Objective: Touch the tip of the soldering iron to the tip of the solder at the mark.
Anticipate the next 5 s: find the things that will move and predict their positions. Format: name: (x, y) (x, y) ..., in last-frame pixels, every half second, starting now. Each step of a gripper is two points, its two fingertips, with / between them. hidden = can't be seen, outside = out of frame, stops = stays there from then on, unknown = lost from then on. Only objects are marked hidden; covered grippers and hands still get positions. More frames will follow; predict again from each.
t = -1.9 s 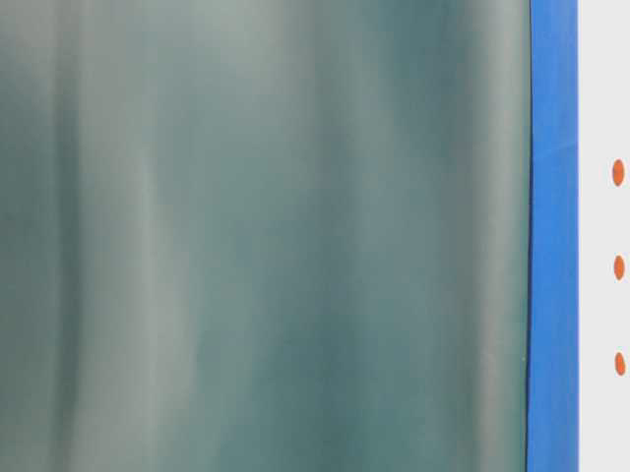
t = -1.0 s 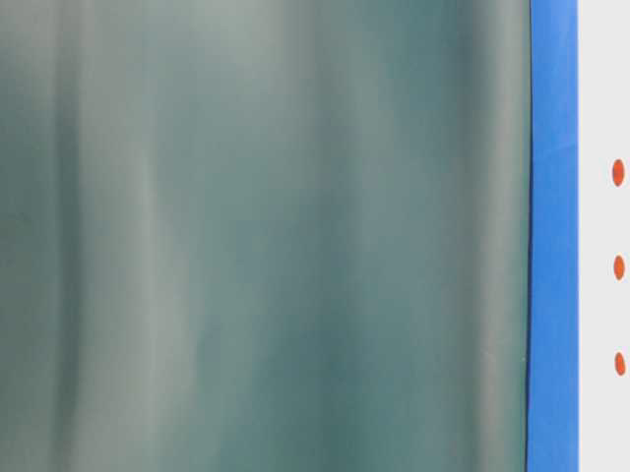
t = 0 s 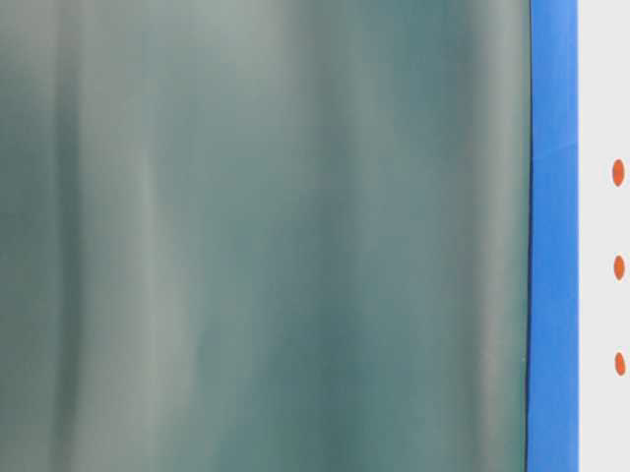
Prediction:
red-handled soldering iron: hidden hidden hidden hidden hidden (586, 49) (548, 90) (537, 100) (537, 101) (534, 109) (547, 149)
yellow solder wire: hidden hidden hidden hidden hidden hidden (547, 378) (550, 387) (603, 410) (621, 414) (625, 413)
left gripper: outside outside outside outside outside outside (536, 411)/(543, 423) (541, 413)/(548, 425) (587, 456)/(595, 468) (605, 461)/(614, 470) (609, 461)/(618, 470)
right gripper: outside outside outside outside outside outside (550, 21)/(556, 10) (543, 37)/(550, 25) (543, 38)/(550, 25) (542, 48)/(548, 35) (553, 102)/(560, 89)

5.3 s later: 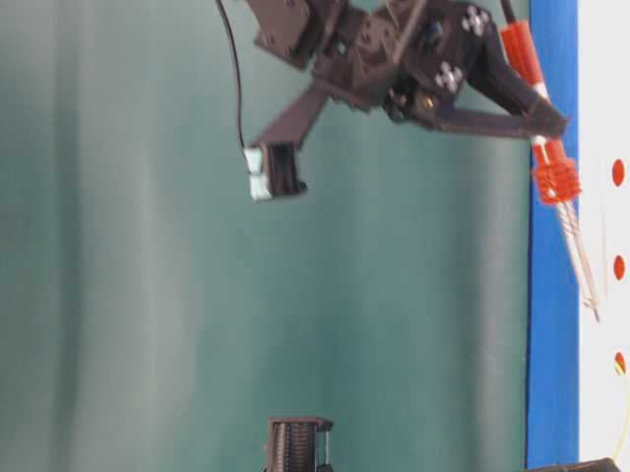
red-handled soldering iron: (555, 173) (577, 201) (580, 202) (580, 202) (580, 202) (580, 202) (580, 202) (580, 202) (562, 183) (515, 136) (514, 100)
yellow solder wire: (627, 412) (627, 412) (627, 412) (627, 412) (627, 413) (627, 413) (627, 414) (603, 424) (564, 438) (565, 442) (570, 421)
left gripper: (611, 461)/(620, 470) (612, 461)/(621, 470) (613, 462)/(622, 470) (613, 462)/(622, 470) (614, 464)/(623, 470) (614, 464)/(623, 470) (614, 465)/(623, 470) (614, 467)/(623, 470) outside outside (554, 465)/(562, 470)
right gripper: (560, 134)/(566, 121) (586, 160)/(591, 147) (589, 160)/(595, 147) (589, 160)/(595, 147) (589, 160)/(595, 147) (589, 160)/(595, 147) (589, 160)/(595, 147) (589, 160)/(595, 147) (569, 141)/(575, 128) (520, 92)/(526, 80) (517, 37)/(524, 23)

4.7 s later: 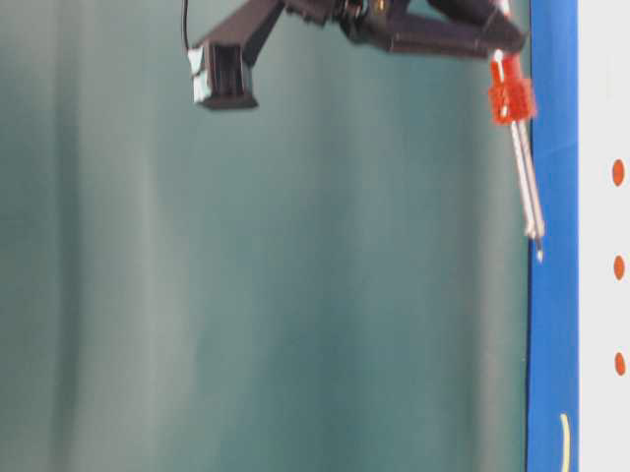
red-handled soldering iron: (515, 108) (514, 94) (518, 94) (529, 93) (553, 100) (574, 109) (582, 114) stops
yellow solder wire: (566, 442) (573, 409) (569, 372) (610, 354) (613, 355) (617, 360) (618, 362) (618, 362) (618, 362) (618, 362) (602, 374)
left gripper: outside (554, 465)/(562, 470) (582, 352)/(589, 365) (614, 343)/(623, 356) (619, 345)/(627, 357) (624, 349)/(628, 362) (627, 352)/(628, 364) (627, 352)/(628, 365) (627, 352)/(628, 365) (627, 352)/(628, 365) (606, 375)/(614, 388)
right gripper: (518, 50)/(524, 36) (517, 30)/(524, 16) (522, 29)/(529, 15) (531, 28)/(537, 14) (556, 38)/(563, 23) (579, 52)/(585, 38) (588, 59)/(594, 44) stops

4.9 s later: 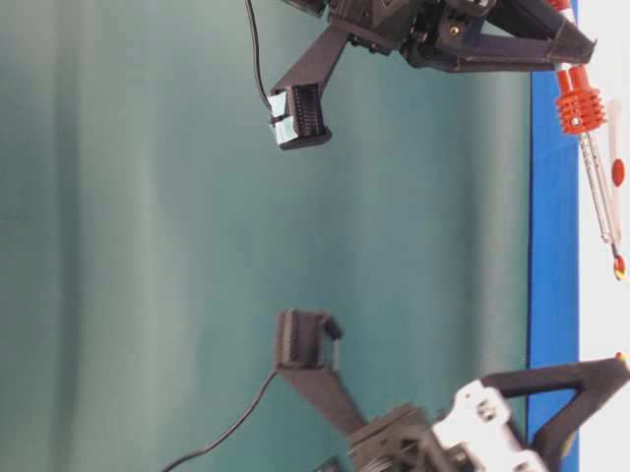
red-handled soldering iron: (582, 114) (582, 114) (556, 94) (530, 73) (513, 57) (534, 57) (558, 56) (578, 56) (591, 61) stops
yellow solder wire: (614, 370) (541, 393) (537, 375) (533, 357) (536, 338) (566, 315) (578, 311) (588, 312) (594, 314) stops
left gripper: (622, 361)/(628, 374) (527, 445)/(535, 458) (536, 397)/(544, 409) (546, 347)/(554, 359) (562, 298)/(571, 309) (606, 247)/(615, 257) (620, 238)/(627, 250) (627, 243)/(628, 255) (628, 249)/(628, 262) stops

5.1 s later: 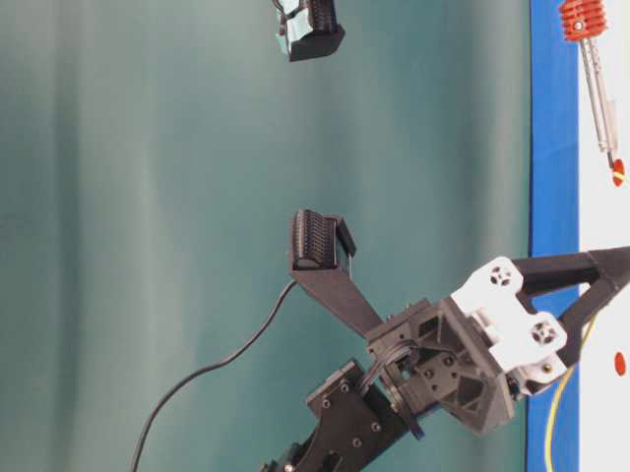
red-handled soldering iron: (591, 61) (595, 61) (595, 61) (595, 61) (595, 61) (595, 61) (516, 63) (464, 64) (444, 66) hidden hidden
yellow solder wire: (594, 314) (598, 315) (600, 315) (600, 315) (597, 316) (501, 342) (499, 367) (512, 357) (524, 343) hidden hidden
left gripper: (628, 249)/(628, 262) (628, 249)/(628, 262) (628, 249)/(628, 262) (628, 249)/(628, 262) (628, 249)/(628, 262) (515, 317)/(522, 329) (499, 370)/(508, 382) (504, 388)/(513, 401) (509, 406)/(520, 420) outside outside

